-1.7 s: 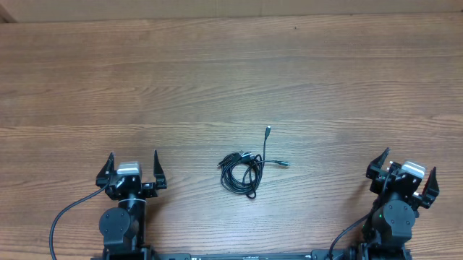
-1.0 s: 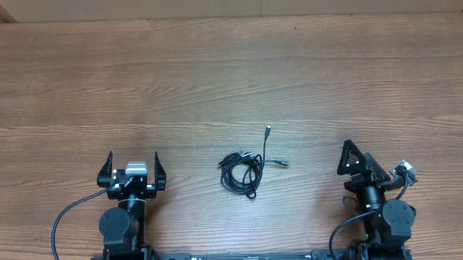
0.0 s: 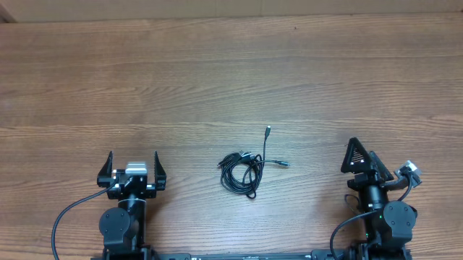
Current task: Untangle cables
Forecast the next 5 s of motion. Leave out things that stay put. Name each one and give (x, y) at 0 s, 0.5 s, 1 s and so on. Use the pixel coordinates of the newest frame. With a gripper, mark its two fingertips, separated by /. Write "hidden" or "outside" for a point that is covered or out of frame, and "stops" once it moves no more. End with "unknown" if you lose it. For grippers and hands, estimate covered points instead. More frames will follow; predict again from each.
robot's left gripper: (114, 153)/(154, 153) (114, 153)/(154, 153) (113, 153)/(154, 153) (113, 153)/(154, 153) (81, 148)/(133, 141) outside/(68, 236) outside outside outside (137, 62)/(186, 88) (212, 61)/(245, 87)
robot's right gripper: (352, 140)/(368, 152) (381, 129)/(418, 126) (377, 9)/(417, 24) (337, 8)/(366, 23) (337, 8)/(365, 23) (331, 16)/(357, 33) (329, 25)/(355, 43) (327, 38)/(354, 54) (327, 39)/(356, 50) (327, 77)/(368, 78) (300, 124)/(338, 130)

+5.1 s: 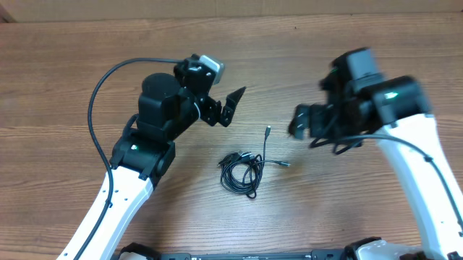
black cable with USB-A plug: (245, 169) (245, 169) (245, 169) (247, 169) (257, 155) (272, 150) stops
black cable with small silver plugs: (243, 176) (243, 176) (243, 176) (245, 176) (259, 157) (273, 159) (275, 158) stops
robot's left gripper: (206, 70)/(241, 91) (157, 141)/(195, 145) (172, 155)/(208, 160) (173, 156)/(209, 160) (201, 142)/(234, 147) (227, 141)/(251, 157) (238, 153)/(252, 171) (257, 118)/(267, 141) (248, 140)/(267, 126) (264, 131)/(276, 104) (279, 136)/(288, 120)
robot's right gripper: (288, 134)/(325, 138) (246, 175)/(272, 171) (240, 176)/(269, 173) (255, 179)/(255, 179) (271, 126)/(271, 126) (279, 122)/(279, 122) (288, 122)/(288, 122) stops

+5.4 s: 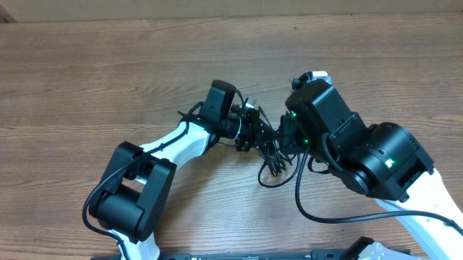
black cable with USB-A plug: (273, 148) (231, 112) (199, 94) (202, 92) (190, 70) (185, 44) (201, 57) (206, 81) (209, 100) (208, 108) (207, 114)
black cable with small silver plugs: (278, 159) (263, 136) (268, 117) (294, 112) (288, 103) (278, 89) (286, 94) (312, 104) (324, 114) (312, 123) (308, 129)
robot's left gripper: (278, 136)/(278, 136) (222, 75)/(222, 75) (169, 70)/(169, 70) (169, 68)/(169, 68) (153, 21)/(153, 21) outside outside (143, 35)/(143, 35) (119, 36)/(119, 36) (123, 37)/(123, 37) (128, 39)/(128, 39)
robot's right gripper: (289, 122)/(289, 122) (299, 120)/(299, 120) (355, 103)/(355, 103) (370, 93)/(370, 93) (363, 93)/(363, 93) (362, 92)/(362, 92) (349, 87)/(349, 87) (412, 90)/(412, 90) (434, 96)/(434, 96) (402, 79)/(436, 101) (304, 103)/(338, 104)

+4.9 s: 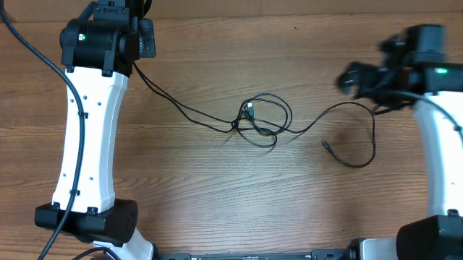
black cable with USB-A plug: (208, 114) (206, 115) (205, 117) (205, 117) (205, 117) (205, 117) (209, 115) (235, 107) (249, 98) (245, 102) (242, 102)
black cable with small silver plugs: (308, 129) (306, 129) (306, 129) (306, 129) (306, 129) (303, 126) (291, 106) (333, 99) (366, 101) (358, 105) (354, 106)
robot's left gripper: (126, 39)/(126, 39) (129, 39)/(129, 39) (134, 41)/(135, 41) (143, 47)/(143, 47) (143, 47)/(144, 47) (144, 49)/(144, 49) (144, 49)/(144, 49) (141, 52)/(141, 52) stops
robot's right gripper: (331, 85)/(365, 94) (267, 152)/(296, 138) (237, 162)/(262, 141) (238, 154)/(264, 134) (227, 117)/(257, 133) (239, 123)/(239, 123) (263, 70)/(263, 70) (402, 62)/(402, 62) outside (441, 105)/(441, 105) (439, 105)/(439, 105)

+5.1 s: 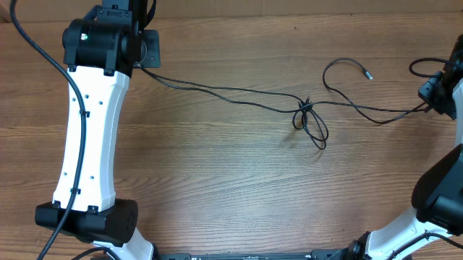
black cable with USB-A plug: (242, 102) (233, 106) (222, 116) (213, 123) (213, 123) (213, 123) (213, 123) (215, 120) (224, 77) (249, 62) (262, 65)
black cable with small silver plugs: (354, 106) (349, 109) (333, 118) (320, 126) (320, 126) (320, 126) (320, 125) (320, 121) (317, 75) (337, 51) (338, 50)
robot's left gripper: (133, 52)/(133, 52) (118, 53)/(119, 53) (119, 52)/(119, 52) (121, 50)/(121, 50) (123, 50)/(123, 50) (123, 50)/(124, 50) (125, 49)/(125, 49) (128, 51)/(128, 51) (128, 52)/(128, 52) (133, 53)/(133, 53) (183, 43)/(183, 43)
robot's right gripper: (439, 105)/(439, 105) (440, 113)/(440, 113) (415, 118)/(433, 133) (390, 96)/(417, 119) (284, 112)/(312, 98) (281, 138)/(302, 118) (284, 129)/(284, 128) (283, 102)/(283, 102) (326, 22)/(326, 22) outside outside

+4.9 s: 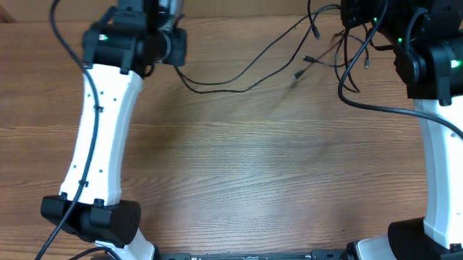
black cable with USB-A plug: (261, 62) (266, 79) (281, 142) (268, 145) (259, 141) (270, 148) (276, 151) (274, 149) (271, 149) (265, 151) (264, 152)
black cable with small silver plugs: (340, 48) (331, 58) (291, 88) (331, 87) (399, 98) (404, 95) (408, 96) (409, 102) (410, 107) stops
robot's left gripper: (175, 44)/(175, 44) (206, 63)/(206, 63) (238, 67)/(238, 67) (199, 69)/(199, 69) (195, 39)/(195, 39) (235, 48)/(235, 48) (250, 57)/(250, 57) (247, 58)/(247, 58) (209, 60)/(210, 60) (197, 68)/(197, 68) (194, 70)/(194, 70)
robot's right gripper: outside (312, 16)/(312, 16) (270, 49)/(270, 49) (371, 11)/(371, 11) outside outside (453, 59)/outside outside (437, 57)/(455, 96) (404, 95)/(423, 128) (384, 112)/(393, 148)

